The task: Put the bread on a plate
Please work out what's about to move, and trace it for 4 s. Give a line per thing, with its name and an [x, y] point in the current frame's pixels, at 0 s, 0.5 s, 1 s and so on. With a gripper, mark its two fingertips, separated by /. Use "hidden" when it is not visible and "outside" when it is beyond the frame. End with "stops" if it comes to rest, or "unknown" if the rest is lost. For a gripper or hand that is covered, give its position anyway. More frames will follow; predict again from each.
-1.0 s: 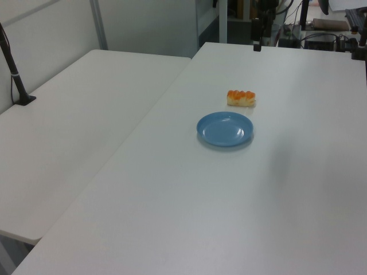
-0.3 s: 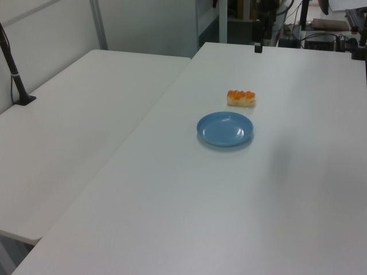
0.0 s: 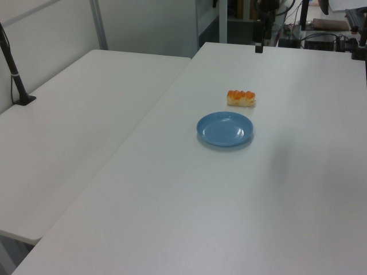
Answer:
golden bread roll: [241, 98] [241, 98] [241, 98] [241, 98] [241, 98] [237, 95] [229, 103] [222, 117] [220, 125]
gripper: [267, 39]/[260, 51] [265, 41]/[259, 53] [251, 63]/[245, 75] [245, 84]/[239, 96] [244, 92]/[238, 103] [241, 96]/[237, 103] [231, 100]/[227, 106] [223, 119]/[218, 126] [223, 115]/[216, 128]

